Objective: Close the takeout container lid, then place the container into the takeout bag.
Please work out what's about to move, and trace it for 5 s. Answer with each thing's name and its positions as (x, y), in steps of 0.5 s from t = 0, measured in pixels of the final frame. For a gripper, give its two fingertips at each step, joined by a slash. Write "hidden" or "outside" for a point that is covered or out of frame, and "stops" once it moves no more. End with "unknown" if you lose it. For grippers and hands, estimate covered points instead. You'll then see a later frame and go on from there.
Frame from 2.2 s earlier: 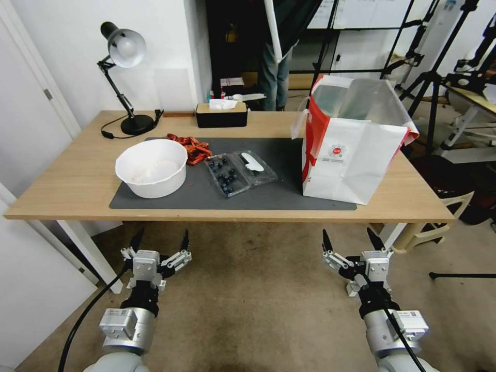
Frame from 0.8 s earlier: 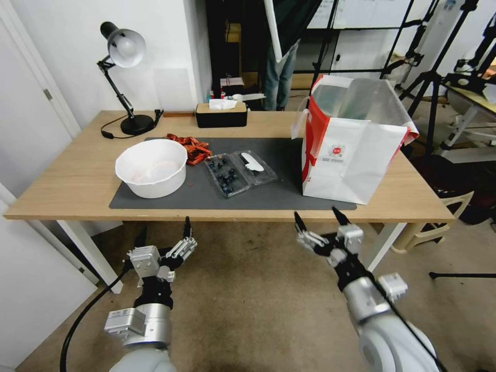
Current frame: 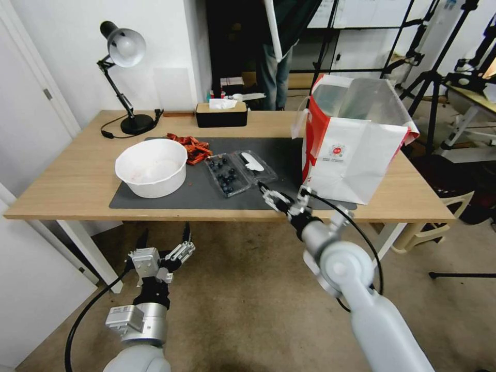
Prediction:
clear plastic blueberry container: (240, 172) (240, 172) (240, 172) (238, 171) (233, 174) stops
robot's left gripper: (148, 229)/(187, 222) (145, 231)/(184, 224) (145, 233)/(183, 225) (144, 234)/(182, 226) (145, 236)/(182, 228) (145, 237)/(183, 229) (147, 237)/(184, 230) (150, 239)/(187, 233) (152, 239)/(188, 235) (151, 237)/(188, 233) (147, 238)/(184, 233)
robot's right gripper: (280, 193)/(258, 182) (259, 191)/(237, 179) (248, 185)/(226, 172) (243, 183)/(222, 170) (234, 189)/(211, 177) (227, 196)/(204, 185) (276, 181)/(247, 182) (332, 198)/(295, 207) (322, 224)/(285, 231) (286, 220)/(257, 220) (231, 198)/(214, 180)

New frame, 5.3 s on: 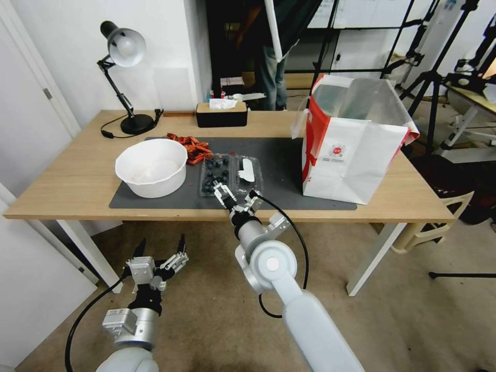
clear plastic blueberry container: (231, 176) (231, 176) (231, 175) (228, 174) (223, 172) (219, 170) stops
robot's left gripper: (146, 239)/(183, 234) (148, 239)/(184, 234) (148, 240)/(184, 235) (148, 241)/(184, 236) (147, 242)/(184, 237) (150, 244)/(187, 239) (153, 242)/(189, 238) (155, 242)/(189, 236) (163, 209)/(184, 194) (183, 199)/(199, 181) (196, 182)/(212, 165)
robot's right gripper: (228, 200)/(213, 179) (234, 198)/(220, 176) (231, 193)/(217, 172) (242, 186)/(222, 169) (254, 169)/(228, 158) (223, 163)/(198, 155) (219, 179)/(200, 162) (216, 177)/(206, 166) (219, 177)/(219, 176) (221, 180)/(221, 179) (224, 182)/(224, 182)

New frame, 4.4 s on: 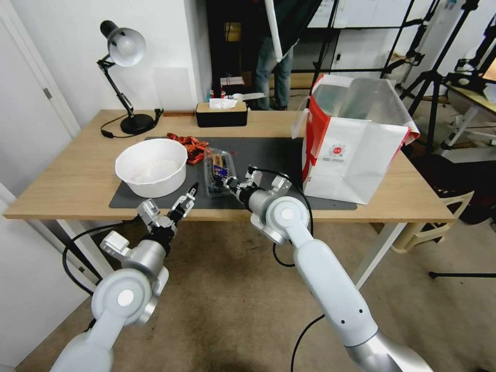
clear plastic blueberry container: (219, 172) (219, 173) (219, 173) (219, 173) (219, 173) (220, 171) (221, 170) (221, 164) (219, 145) (217, 126) (238, 93)
white plastic bowl: (152, 167) (152, 167) (152, 167) (152, 167) (151, 168) (148, 168) (144, 169) stops
robot's left gripper: (182, 201)/(198, 183) (193, 187)/(208, 170) (197, 181)/(213, 164) (195, 182)/(213, 167) (197, 181)/(215, 166) (206, 179)/(219, 169) (213, 175)/(217, 173) (214, 170)/(216, 169) (213, 154)/(214, 153) (208, 129)/(210, 128) (234, 88)/(236, 88)
robot's right gripper: (220, 179)/(220, 179) (223, 182)/(223, 182) (227, 184)/(227, 184) (227, 186)/(227, 186) (226, 184)/(226, 184) (226, 184)/(226, 184) (226, 185)/(225, 185) (227, 183)/(226, 182) (271, 163)/(258, 166) (294, 184)/(261, 192) (300, 206)/(264, 214)

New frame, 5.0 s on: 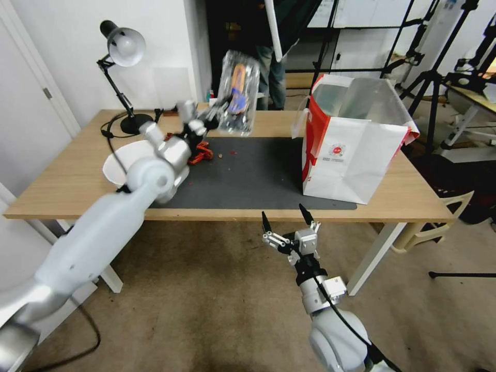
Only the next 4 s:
clear plastic blueberry container: (238, 93) (319, 43) (367, 64) hidden hidden hidden hidden hidden hidden
robot's left gripper: (234, 88)/(236, 88) (314, 42)/(316, 42) (357, 59)/(360, 60) (360, 70)/(371, 77) (327, 58)/(356, 74) (253, 83)/(285, 96) (173, 146)/(207, 154) (139, 203)/(178, 203) (149, 222)/(187, 220)
robot's right gripper: (300, 206)/(264, 214) (302, 212)/(266, 219) (301, 213)/(264, 221) (299, 212)/(263, 219) (299, 212)/(263, 219) (303, 210)/(266, 215) (326, 204)/(287, 206) (338, 205)/(300, 205) (337, 213)/(300, 212)

